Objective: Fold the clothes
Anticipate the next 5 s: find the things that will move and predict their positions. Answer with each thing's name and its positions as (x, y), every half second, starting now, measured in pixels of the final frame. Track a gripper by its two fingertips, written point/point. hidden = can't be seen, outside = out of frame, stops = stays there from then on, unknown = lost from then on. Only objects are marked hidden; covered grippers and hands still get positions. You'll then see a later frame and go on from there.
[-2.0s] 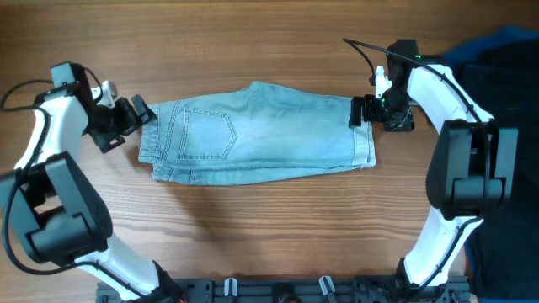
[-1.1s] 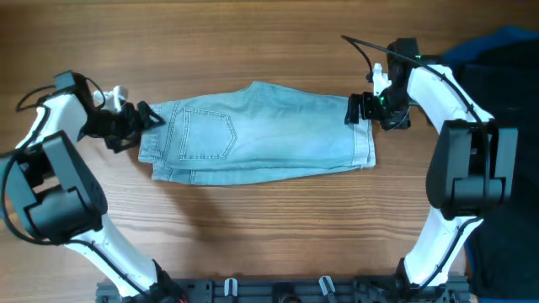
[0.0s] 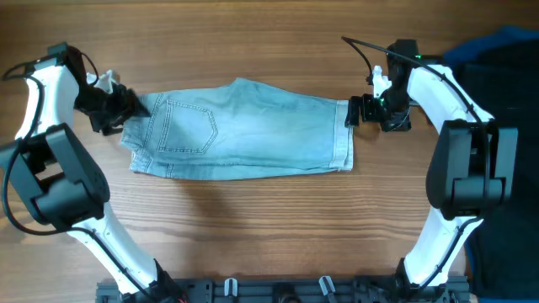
light blue denim shorts: (237, 132) (237, 132) (238, 132) (241, 131) (231, 125) (253, 117) (284, 122) (305, 125) (271, 120) (226, 114) (199, 110)
robot's left gripper: (135, 125)/(150, 115) (119, 144)/(147, 125) (137, 140)/(156, 125) (163, 140)/(164, 139) (127, 123)/(128, 123) (176, 83)/(177, 83) (248, 94)/(249, 94) (284, 96)/(286, 96) (220, 90)/(221, 90) (131, 76)/(133, 76) (148, 81)/(150, 80)
robot's right gripper: (347, 125)/(382, 129) (347, 126)/(382, 129) (347, 125)/(381, 128) (346, 125)/(380, 128) (346, 125)/(380, 129) (343, 125)/(377, 129) (365, 110)/(397, 124) (371, 111)/(401, 126) (361, 116)/(392, 130) stops

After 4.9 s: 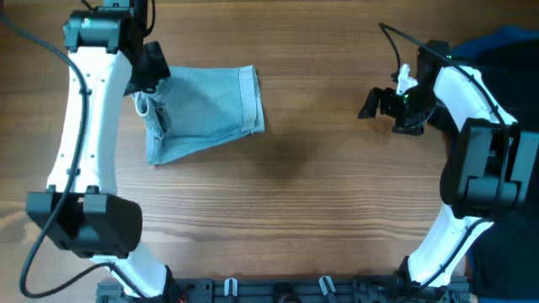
light blue denim shorts: (198, 110) (201, 110) (204, 111) (204, 111) (205, 111) (205, 111) (205, 111) (189, 103) (150, 99) (104, 109) (103, 101)
robot's left gripper: (147, 81)/(148, 80) (178, 82)/(179, 82) (211, 92)/(214, 92) (221, 89)/(230, 87) (157, 74)/(201, 60) (147, 115)/(154, 110) (208, 117)/(208, 117) (205, 102)/(205, 102) (146, 80)/(146, 80) (75, 112)/(75, 112) (108, 133)/(108, 133)
robot's right gripper: (361, 117)/(392, 130) (361, 118)/(392, 131) (360, 118)/(392, 131) (360, 118)/(392, 131) (347, 108)/(372, 121) (260, 100)/(260, 100) (325, 93)/(358, 108) (329, 100)/(363, 115) (330, 107)/(364, 122) stops

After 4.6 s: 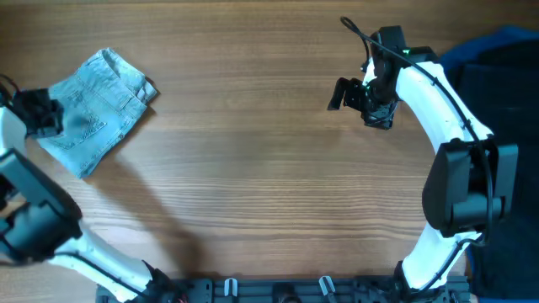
light blue denim shorts: (95, 111) (106, 98) (116, 85) (126, 72) (125, 67) (123, 63) (122, 61) (118, 50) (116, 47) (114, 50) (107, 56)
robot's left gripper: (66, 108)/(66, 108) (109, 136)/(109, 136) (127, 101)/(127, 101) (149, 96)/(149, 96) (106, 102)/(106, 102) (102, 80)/(102, 80) (115, 67)/(115, 67) (141, 71)/(141, 71) (134, 74)/(134, 74) (96, 80)/(96, 80) (77, 84)/(77, 84)

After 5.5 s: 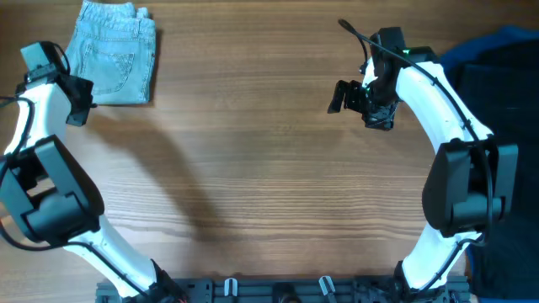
light blue denim shorts: (106, 57) (106, 56) (108, 53) (108, 53) (107, 51) (106, 48) (105, 47) (98, 50) stops
robot's left gripper: (83, 103)/(83, 103) (113, 102)/(113, 102) (122, 94)/(122, 94) (103, 54)/(103, 54) (122, 65)/(122, 65) (118, 51)/(118, 51) (104, 34)/(104, 34) (65, 66)/(65, 66) (99, 48)/(99, 48) (145, 49)/(145, 49) (130, 36)/(157, 10)
robot's right gripper: (330, 111)/(365, 125) (330, 111)/(365, 125) (330, 111)/(365, 125) (330, 108)/(364, 122) (330, 111)/(364, 125) (330, 116)/(365, 130) (331, 119)/(366, 133) (331, 119)/(366, 133) (331, 120)/(366, 133) (331, 119)/(366, 132) (340, 119)/(377, 130)

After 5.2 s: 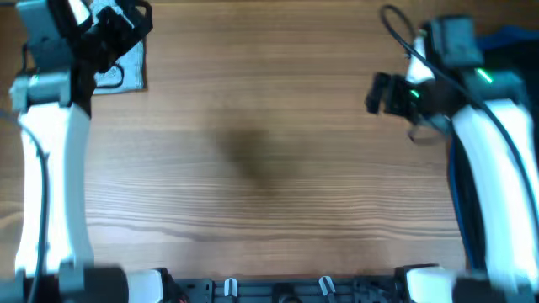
robot's left gripper: (118, 35)/(149, 7) (117, 62)/(150, 34) (117, 63)/(151, 35) (117, 63)/(151, 35) (117, 63)/(151, 35) (117, 63)/(151, 35) (118, 63)/(151, 35) (118, 70)/(152, 42) (159, 146)/(196, 139) (155, 160)/(192, 159) (146, 161)/(187, 161)
robot's right gripper: (368, 102)/(414, 113) (429, 214)/(484, 219) (430, 216)/(485, 221) (444, 220)/(501, 230) (447, 179)/(507, 184) (376, 158)/(425, 144) (368, 164)/(413, 151) stops

